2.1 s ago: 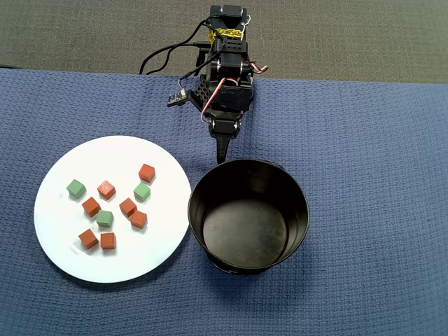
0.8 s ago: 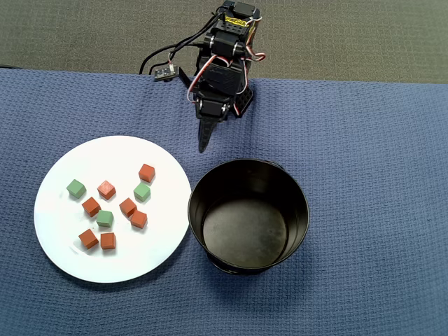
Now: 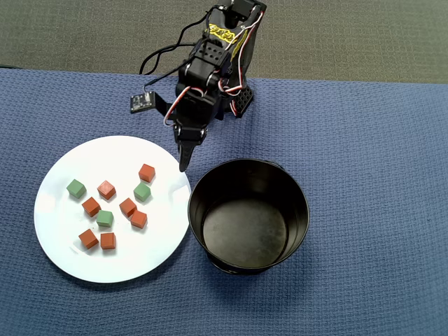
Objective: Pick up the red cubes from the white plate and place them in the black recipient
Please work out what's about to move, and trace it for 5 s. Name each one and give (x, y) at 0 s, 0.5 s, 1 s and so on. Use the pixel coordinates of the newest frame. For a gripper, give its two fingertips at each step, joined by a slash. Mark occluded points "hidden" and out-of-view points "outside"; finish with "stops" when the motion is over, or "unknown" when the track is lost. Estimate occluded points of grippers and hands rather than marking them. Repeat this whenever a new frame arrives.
red cube: (146, 173) (146, 173) (146, 173) (146, 172) (148, 171) (175, 183) (249, 221) (269, 229) stops
gripper: (181, 157)/(181, 165) (165, 165)/(163, 174) (156, 172)/(151, 180) (154, 174)/(151, 179) (148, 169)/(147, 170) (180, 178)/(179, 179) (244, 196)/(247, 213) (150, 193)/(140, 208) (141, 210)/(131, 225) (141, 214)/(134, 227) (140, 216)/(139, 219)

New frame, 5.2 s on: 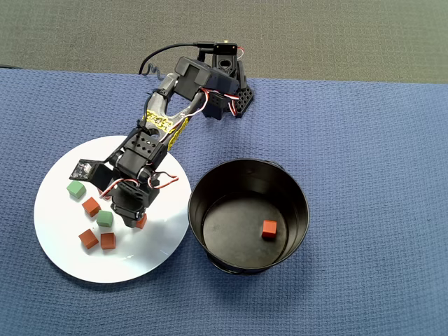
red cube: (139, 220) (160, 202) (232, 222) (260, 231) stops
red cube: hidden (128, 207) (128, 207) (128, 207) (128, 207) (130, 209) (131, 211) (130, 209) (128, 207) (130, 195) (177, 180)
gripper: (139, 216)/(138, 218) (157, 198)/(156, 199) (239, 202)/(239, 216) (128, 180)/(123, 196) (114, 185)/(106, 200) (115, 203)/(114, 220) (127, 202)/(138, 217) (120, 199)/(130, 212) (121, 205)/(125, 210) (120, 199)/(121, 201) (165, 177)/(166, 178)

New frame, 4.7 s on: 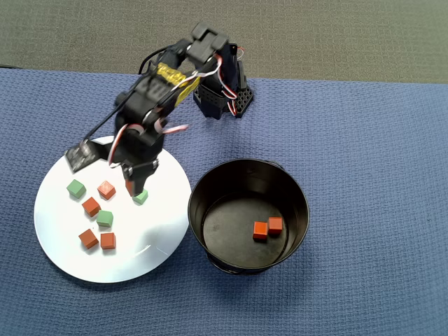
red cube: (133, 187) (206, 176) (247, 215) (247, 215) (247, 215) (247, 215) (247, 215) (247, 215) (243, 218) (235, 223) (230, 227)
red cube: (106, 190) (106, 190) (106, 190) (106, 190) (106, 190) (105, 190) (103, 191) (100, 191) (143, 197) (216, 205) (274, 211)
gripper: (128, 186)/(129, 188) (203, 176)/(206, 179) (171, 176)/(178, 193) (104, 167)/(116, 181) (103, 175)/(116, 187) (98, 184)/(109, 194) (96, 187)/(102, 193) (94, 185)/(96, 186) (118, 193)/(120, 195) (216, 187)/(224, 193) (137, 199)/(139, 216)

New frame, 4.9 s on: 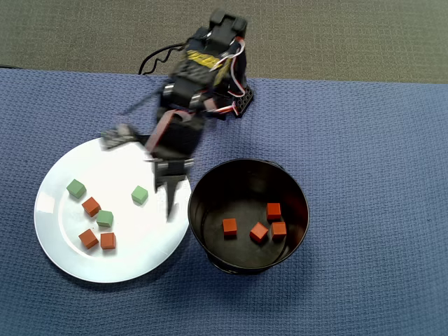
red cube: (230, 227) (230, 227) (230, 227) (230, 227) (230, 227) (230, 227) (230, 227) (230, 227) (219, 226) (214, 226) (214, 226)
red cube: (108, 241) (108, 241) (108, 241) (108, 241) (108, 241) (107, 240) (120, 222) (141, 194) (217, 236) (247, 253) (247, 253)
gripper: (159, 199)/(167, 217) (114, 217)/(112, 231) (114, 224)/(110, 238) (114, 229)/(110, 242) (111, 236)/(106, 249) (110, 238)/(109, 244) (107, 232)/(106, 234) (146, 194)/(146, 196) (218, 200)/(224, 219) (94, 194)/(82, 209) (83, 209)/(93, 225)

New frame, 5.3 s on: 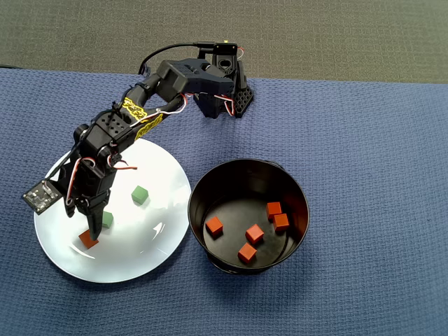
red cube: (254, 234) (254, 234) (254, 234) (254, 234) (254, 234) (254, 234) (264, 246) (270, 253) stops
red cube: (88, 239) (88, 239) (88, 239) (85, 238) (94, 218) (172, 191) (227, 199) (231, 209) stops
gripper: (71, 221)/(85, 236) (70, 230)/(83, 244) (76, 236)/(86, 248) (77, 240)/(79, 242) (73, 226)/(75, 228) (167, 196)/(169, 197) (227, 190)/(236, 200) (113, 196)/(123, 212) (47, 200)/(58, 217) (49, 213)/(59, 227) (61, 216)/(70, 228)

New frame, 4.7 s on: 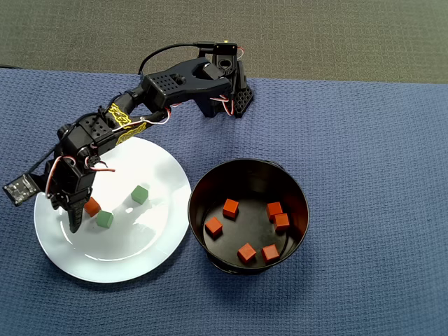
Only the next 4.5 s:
green cube: (104, 219) (104, 219) (106, 219) (106, 219) (106, 219) (108, 217) (113, 214) stops
gripper: (54, 214)/(64, 228) (64, 214)/(72, 226) (78, 212)/(86, 224) (84, 214)/(92, 226) (80, 209)/(88, 221) (80, 207)/(88, 219) (85, 208)/(93, 219) (86, 206)/(90, 212) (90, 206)/(92, 211) (87, 208)/(88, 210)

